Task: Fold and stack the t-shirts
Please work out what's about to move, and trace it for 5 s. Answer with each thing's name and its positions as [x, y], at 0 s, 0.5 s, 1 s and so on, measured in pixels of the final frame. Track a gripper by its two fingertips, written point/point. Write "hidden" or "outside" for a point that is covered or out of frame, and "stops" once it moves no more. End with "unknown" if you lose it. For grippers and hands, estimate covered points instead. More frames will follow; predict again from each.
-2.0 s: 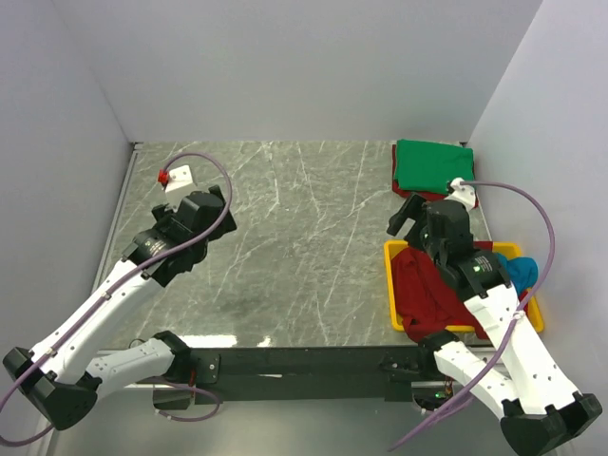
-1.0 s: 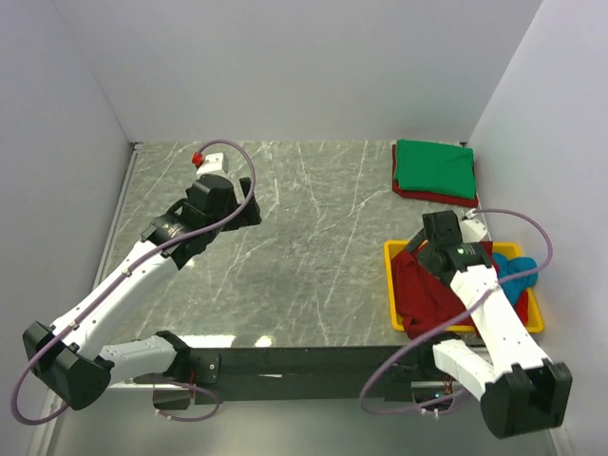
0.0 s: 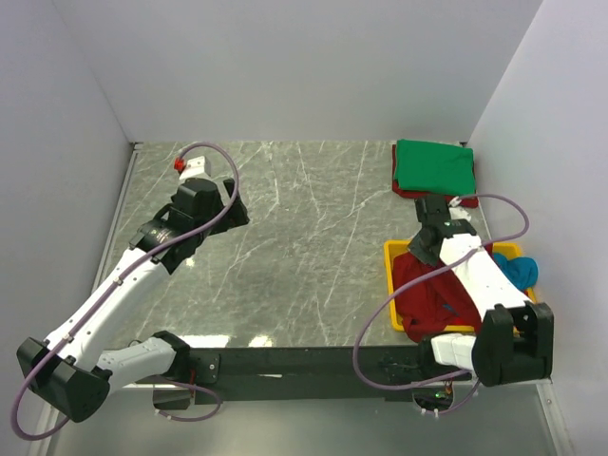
dark red t-shirt: [440, 288] [440, 243] [356, 185] [324, 184] [309, 200] [295, 215] [295, 215] [296, 215] [294, 213] [271, 203] [262, 188]
robot's left gripper: [212, 218]/[245, 209] [213, 216]/[245, 207] [205, 215]/[237, 204] [188, 222]/[220, 207] [184, 231]/[213, 215] [203, 208]/[223, 197] [211, 202]/[230, 192] [217, 199]/[229, 193] [224, 190]/[224, 190] [171, 144]/[171, 144] [176, 161]/[176, 161]
robot's right gripper: [419, 256]/[419, 256] [460, 181]/[460, 181] [356, 87]/[356, 87] [347, 145]/[357, 149] [335, 203]/[351, 210] [304, 227]/[319, 231] [308, 242]/[326, 245] [315, 244]/[324, 246] [325, 236]/[325, 236] [358, 201]/[358, 201] [364, 185]/[364, 185]

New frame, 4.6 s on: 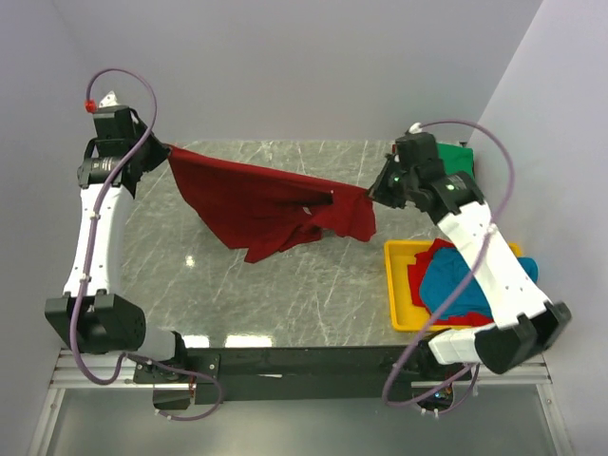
dark red t-shirt: [267, 202] [260, 182] [252, 165] [255, 187] [269, 223] [270, 227] [269, 226] [269, 226] [273, 221] [278, 213] [278, 211]
robot's left gripper: [167, 149]/[167, 149] [175, 144]/[175, 144] [118, 100]/[118, 100] [106, 90]/[106, 90] [182, 157]/[197, 144] [168, 215]/[189, 200] [172, 252]/[190, 236] [178, 255]/[195, 242] [183, 233]/[197, 221] [194, 206]/[212, 195] [155, 237]/[169, 225]
robot's right gripper: [368, 194]/[368, 194] [359, 167]/[359, 167] [360, 143]/[360, 143] [387, 126]/[387, 126] [340, 132]/[358, 141] [327, 206]/[350, 213] [331, 247]/[355, 252] [338, 253]/[352, 256] [355, 226]/[355, 226] [361, 194]/[366, 197] [349, 202]/[360, 207]

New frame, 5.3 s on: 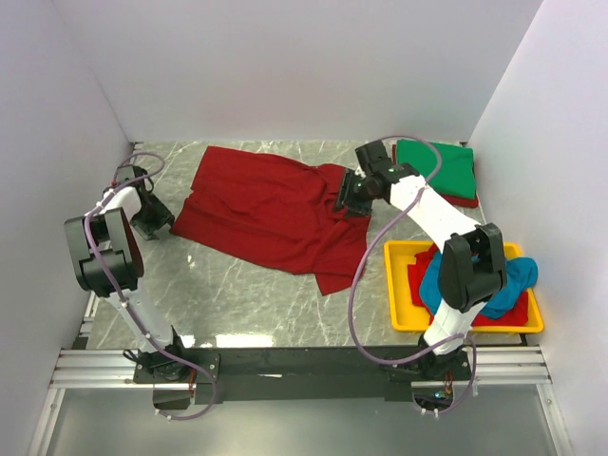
dark red t-shirt: [278, 211] [278, 211] [278, 211] [278, 211] [278, 211] [278, 211] [278, 211] [277, 209] [275, 203] [287, 194] [267, 187]
robot's left gripper: [159, 237]/[172, 227] [170, 230]/[181, 222] [172, 229]/[175, 226] [178, 226]/[178, 226] [181, 225]/[181, 225] [180, 224]/[180, 224] [179, 225]/[179, 225] [175, 219]/[175, 219] [156, 199]/[156, 199] [118, 155]/[118, 155] [91, 101]/[91, 101]
robot's right gripper: [333, 211]/[345, 215] [329, 219]/[341, 223] [329, 221]/[340, 225] [315, 261]/[327, 260] [312, 293]/[324, 291] [318, 293]/[329, 291] [325, 292]/[325, 292] [348, 268]/[348, 268] [375, 249]/[375, 249] [420, 182]/[420, 182] [452, 110]/[452, 110]

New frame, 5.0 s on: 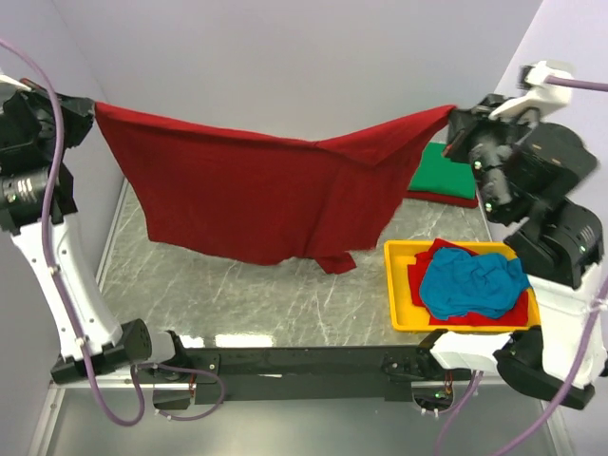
dark red t-shirt: [266, 186] [271, 172] [276, 131] [279, 118] [261, 169] [258, 186] [262, 130] [266, 121] [259, 183] [266, 215] [281, 240]
robot's left gripper: [89, 99]/[89, 99] [129, 72]/[129, 72] [140, 68]/[140, 68] [56, 64]/[56, 64] [18, 75]/[18, 75] [85, 77]/[85, 77] [84, 75]/[84, 75] outside [8, 88]/[8, 88] [140, 153]/[155, 135] [173, 172]/[193, 154]
robot's right gripper: [455, 108]/[455, 108] [442, 52]/[442, 52] [399, 50]/[399, 50] [464, 25]/[464, 25] [485, 8]/[485, 8] [403, 15]/[403, 15] [409, 9]/[409, 9] outside outside [354, 78]/[375, 81] [353, 116]/[380, 120]

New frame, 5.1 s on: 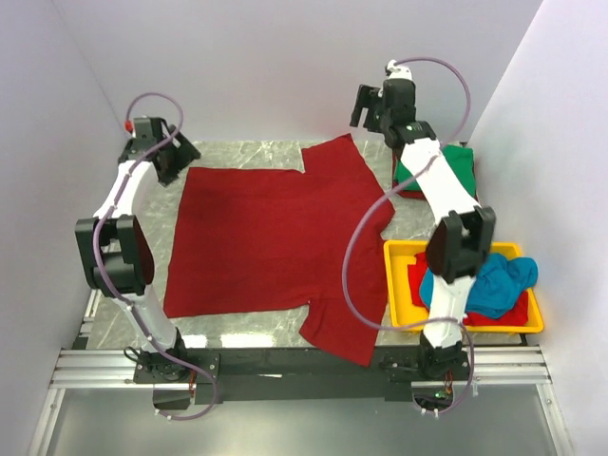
dark red t-shirt: [283, 244] [283, 244] [283, 244] [279, 237] [275, 232] stops
robot's left gripper: [178, 176]/[198, 158] [198, 206]/[215, 187] [200, 206]/[217, 187] [195, 194]/[210, 175] [195, 179]/[210, 162] [186, 170]/[205, 153] [134, 234]/[148, 216] [140, 275]/[149, 261] [136, 276]/[142, 266] stops
robot's right gripper: [353, 116]/[379, 120] [344, 172]/[369, 176] [338, 193]/[361, 197] [334, 187]/[355, 191] [328, 175]/[348, 182] [324, 166]/[343, 174] [324, 161]/[345, 166] [322, 209]/[345, 214] [323, 216]/[346, 222] [327, 219]/[350, 225] [331, 224]/[354, 231]

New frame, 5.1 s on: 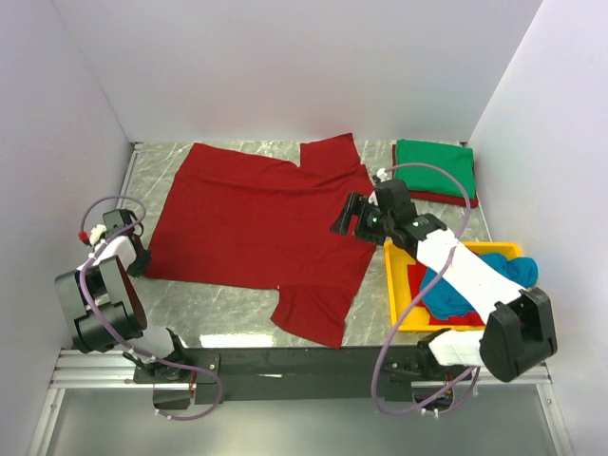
robot's right gripper: [331, 229]/[354, 235] [328, 286]/[349, 285] [327, 339]/[342, 338] [329, 353]/[343, 353] [329, 354]/[341, 354] [332, 353]/[339, 353] [332, 348]/[339, 348] [336, 341]/[338, 341] [343, 340]/[343, 340] [343, 351]/[343, 351] [337, 352]/[337, 352]

